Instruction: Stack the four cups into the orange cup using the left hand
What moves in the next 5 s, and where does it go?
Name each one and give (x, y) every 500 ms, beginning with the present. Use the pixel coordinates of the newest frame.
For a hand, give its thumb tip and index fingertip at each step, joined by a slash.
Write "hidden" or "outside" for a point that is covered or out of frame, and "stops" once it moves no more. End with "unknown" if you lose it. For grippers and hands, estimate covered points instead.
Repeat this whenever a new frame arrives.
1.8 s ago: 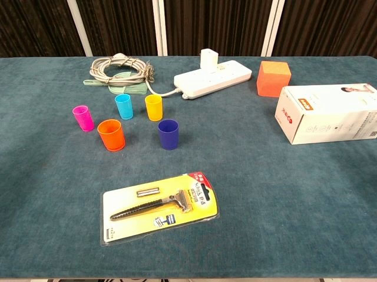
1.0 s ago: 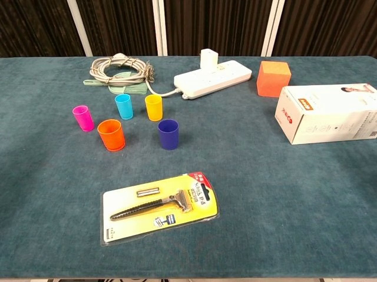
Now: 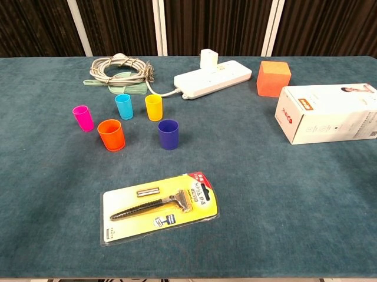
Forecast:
dark blue cup: (168, 135) (168, 135) (168, 135) (168, 135) (168, 135) (168, 135) (168, 135) (168, 135) (170, 122) (142, 91) (118, 98)
left robot hand: outside (77, 84)/(125, 26) (135, 116)/(178, 73) (142, 127)/(173, 96) (150, 135)/(174, 112) (160, 138)/(179, 120) (162, 139)/(178, 122) (161, 137)/(175, 122) (162, 122)/(177, 107) (132, 90)/(150, 74) (107, 97)/(126, 82)

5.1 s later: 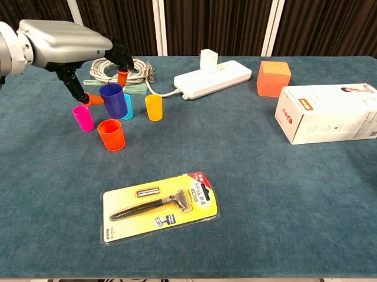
dark blue cup: (114, 101) (107, 109) (106, 116) (109, 127) (111, 134) stops
left robot hand: (103, 100)/(121, 86) (97, 109)/(115, 95) (96, 116)/(114, 102) (95, 121)/(118, 103) (96, 115)/(128, 84) (111, 95)/(142, 58) (136, 93)/(159, 67) (142, 102)/(160, 83) (145, 107)/(161, 92) (150, 109)/(161, 99) (150, 108)/(160, 100)

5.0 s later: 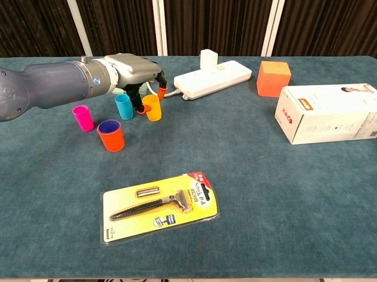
yellow cup: (152, 108) (154, 87) (108, 71) (90, 94) (102, 107) (104, 116) (108, 126) (110, 133) stops
left robot hand: (150, 108)/(160, 100) (153, 88)/(163, 79) (104, 70)/(116, 61) (85, 94)/(99, 84) (96, 108)/(111, 98) (98, 114)/(115, 102) (97, 117)/(126, 92) (101, 104)/(133, 74) (114, 93)/(137, 70) (120, 100)/(136, 83) (120, 106)/(132, 93)

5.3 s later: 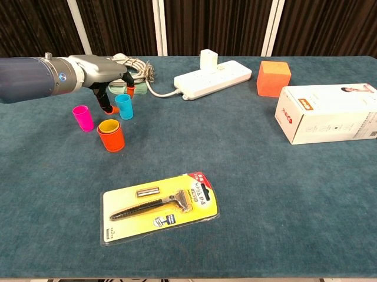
light blue cup: (124, 107) (124, 104) (127, 92) (125, 87) (116, 101) (109, 112) (109, 125) (110, 132) stops
left robot hand: (119, 109)/(130, 98) (119, 105)/(129, 95) (121, 93)/(131, 82) (118, 88)/(131, 77) (108, 102)/(123, 92) (100, 112)/(116, 103) (95, 118)/(119, 102) (90, 114)/(120, 89) (76, 111)/(100, 89) (66, 111)/(83, 95) (74, 117)/(89, 104)

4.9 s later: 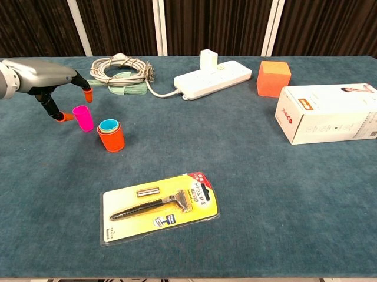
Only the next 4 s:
pink cup: (84, 118) (83, 118) (84, 114) (104, 104) (108, 106) (103, 111) (105, 120) (109, 129) (110, 130)
left robot hand: (74, 117)/(90, 102) (76, 119)/(87, 109) (78, 113)/(88, 104) (96, 103)/(109, 93) (99, 105)/(113, 96) (95, 110)/(108, 101) (96, 118)/(112, 106) (91, 114)/(120, 84) outside

